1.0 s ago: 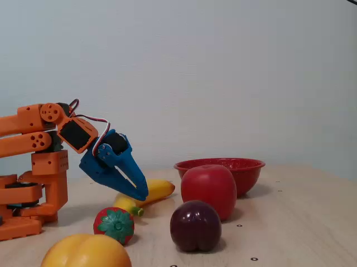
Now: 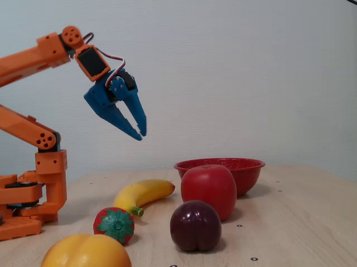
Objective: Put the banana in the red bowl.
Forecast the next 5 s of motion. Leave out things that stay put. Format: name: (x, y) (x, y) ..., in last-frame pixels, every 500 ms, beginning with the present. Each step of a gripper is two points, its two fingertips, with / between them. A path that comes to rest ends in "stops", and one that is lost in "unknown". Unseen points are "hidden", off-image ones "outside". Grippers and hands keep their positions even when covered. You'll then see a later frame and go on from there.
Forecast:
yellow banana: (142, 194) (142, 194) (142, 194) (142, 194) (142, 194) (142, 195) (138, 197) (144, 180) (175, 138) (204, 114) (224, 150)
blue robot gripper: (141, 140)/(144, 136) (123, 158)/(133, 158) (114, 172)/(133, 174) (120, 180)/(149, 180) (125, 191)/(159, 191) (127, 201)/(158, 204) (125, 202)/(150, 207) (130, 186)/(153, 190) (160, 147)/(183, 140) (188, 124)/(210, 109) (205, 159)/(224, 142)

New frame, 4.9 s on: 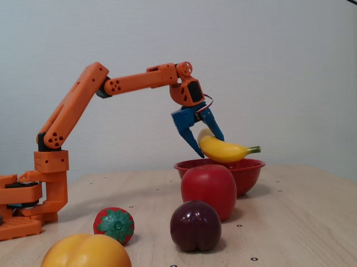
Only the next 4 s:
yellow banana: (223, 149) (230, 154) (226, 156) (221, 158) (219, 159) stops
blue robot gripper: (204, 157)/(224, 141) (210, 165)/(228, 146) (207, 134)/(219, 121) (204, 103)/(209, 96) (176, 107)/(180, 103) (143, 151)/(146, 147) (141, 200)/(144, 196) stops

